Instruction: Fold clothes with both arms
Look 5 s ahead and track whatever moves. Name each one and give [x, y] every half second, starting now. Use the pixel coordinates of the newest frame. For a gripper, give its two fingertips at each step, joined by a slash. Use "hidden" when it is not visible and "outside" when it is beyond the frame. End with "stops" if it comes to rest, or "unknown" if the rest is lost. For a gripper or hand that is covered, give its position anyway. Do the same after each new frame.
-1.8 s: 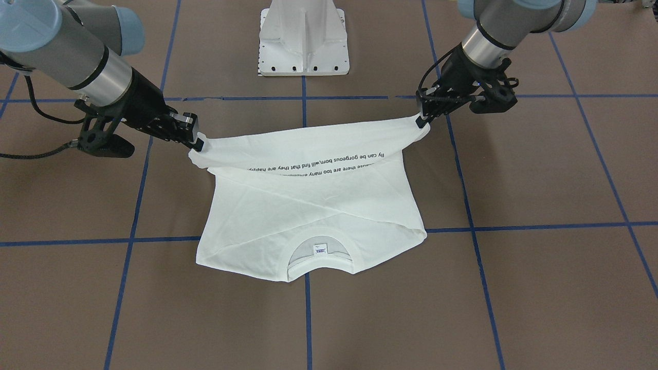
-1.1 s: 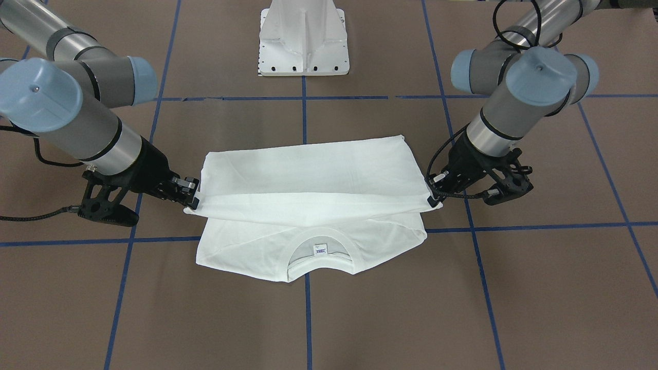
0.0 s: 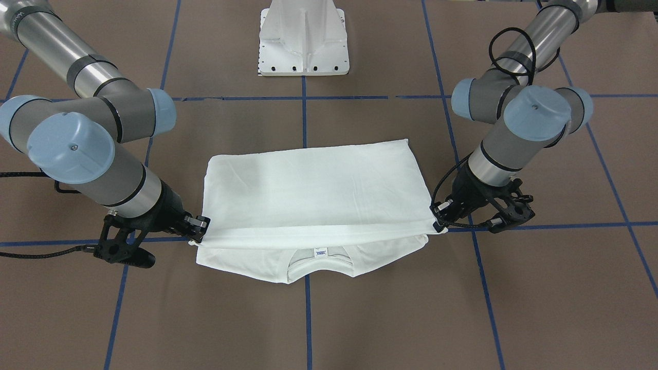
robot's left gripper: [439, 228]/[437, 228] [438, 227]/[430, 229] [457, 225]/[426, 234] [458, 219]/[424, 225] [459, 207]/[424, 210] [458, 200]/[423, 202] [457, 194]/[421, 195] stops
robot's right gripper: [200, 238]/[198, 238] [213, 236]/[200, 234] [220, 236]/[180, 234] [189, 229]/[148, 230] [220, 193]/[183, 191] [228, 187]/[192, 185] [231, 172]/[196, 169] [235, 164]/[201, 162] [237, 160]/[213, 158] [221, 163]/[221, 163] [209, 164]/[208, 164]

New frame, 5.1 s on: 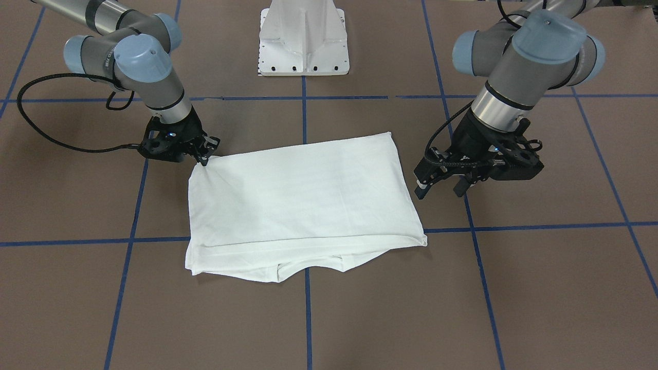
white T-shirt: [300, 208] [278, 188] [256, 168] [238, 150] [233, 136] [230, 127] stops
robot's left gripper: [456, 194]/[420, 196] [455, 194]/[419, 195] [455, 194]/[419, 195] [455, 193]/[419, 194] [454, 193]/[418, 194] [423, 174]/[388, 173] [369, 136]/[339, 138] [349, 118]/[321, 122] [347, 119]/[320, 124] [343, 122]/[322, 126] [332, 124]/[329, 124]
robot's right gripper: [205, 163]/[204, 163] [178, 146]/[177, 146] [172, 108]/[171, 108] [188, 67]/[187, 67] [199, 41]/[194, 41] [219, 51]/[193, 50] [214, 76]/[183, 76] [204, 92]/[173, 91] [203, 96]/[171, 95] stops

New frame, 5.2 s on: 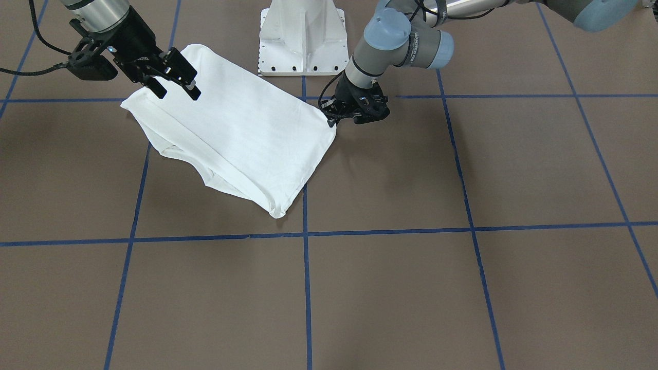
white T-shirt: [229, 128] [260, 153] [290, 177] [299, 197] [309, 217] stops
robot's left gripper: [332, 125]/[331, 126] [356, 154]/[354, 154] [388, 194]/[386, 195] [395, 251]/[394, 251] [383, 281]/[381, 282] [388, 283]/[368, 288] [412, 289]/[376, 297] [457, 256]/[422, 257] [471, 207]/[435, 200] [469, 186]/[433, 174] [468, 182]/[431, 170]
robot's right gripper: [197, 98]/[166, 97] [189, 102]/[158, 100] [186, 106]/[155, 104] [182, 109]/[151, 106] [177, 112]/[147, 109] [174, 118]/[143, 114] [175, 130]/[142, 128] [207, 179]/[169, 176] [251, 227]/[209, 225] [267, 260]/[225, 259] [273, 275]/[232, 275]

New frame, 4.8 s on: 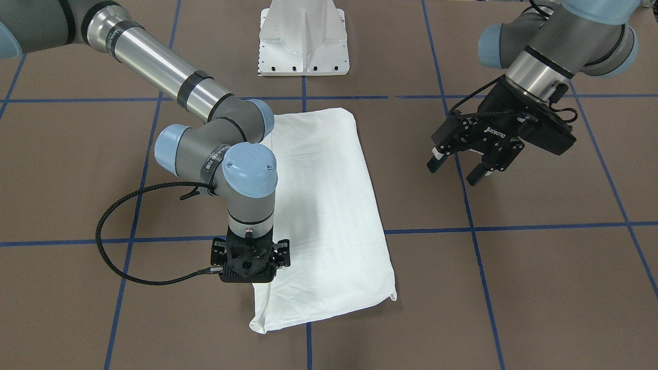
robot's right gripper: [272, 272]/[231, 272] [275, 281]/[234, 281] [273, 284]/[233, 285] [266, 286]/[226, 289] [256, 290]/[214, 294] [235, 287]/[193, 293] [236, 284]/[193, 291] [259, 277]/[217, 284] [264, 256]/[224, 263] [257, 246]/[218, 252] [250, 236]/[211, 242]

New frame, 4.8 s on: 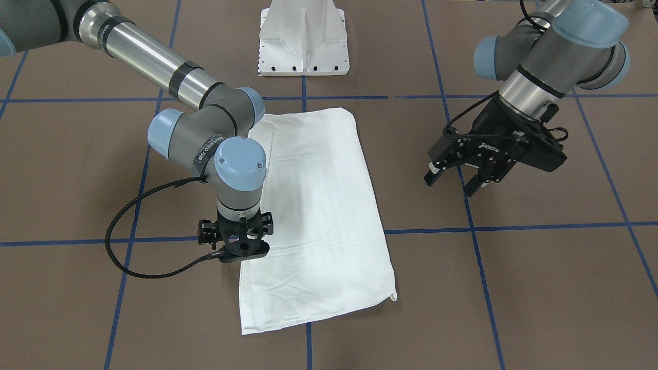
robot's right gripper: [254, 240]/[216, 246] [242, 232]/[203, 237] [237, 228]/[198, 234] [249, 221]/[210, 228] [257, 203]/[220, 210] [255, 188]/[219, 195] [257, 187]/[221, 194] [256, 184]/[221, 191] [245, 181]/[209, 188] [220, 165]/[183, 172] [225, 157]/[188, 165]

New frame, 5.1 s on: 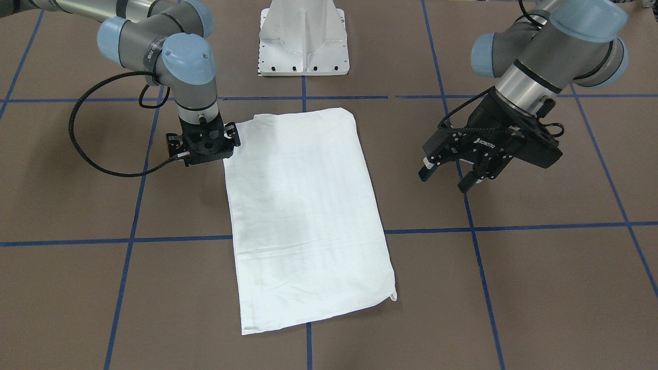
robot's left gripper: [459, 189]/[422, 178] [444, 158]/[412, 150] [391, 123]/[364, 123] [359, 100]/[334, 107] [351, 102]/[327, 111] [352, 108]/[330, 117] [349, 113]/[333, 120] [346, 117]/[336, 121] [338, 112]/[337, 113] stops
robot's right gripper: [226, 156]/[189, 164] [235, 139]/[197, 148] [243, 124]/[203, 133] [251, 118]/[212, 127] [248, 119]/[209, 128] [247, 120]/[207, 129] [246, 122]/[206, 131] [246, 124]/[206, 132] [248, 125]/[209, 132] [265, 120]/[230, 117] [270, 122]/[239, 113]

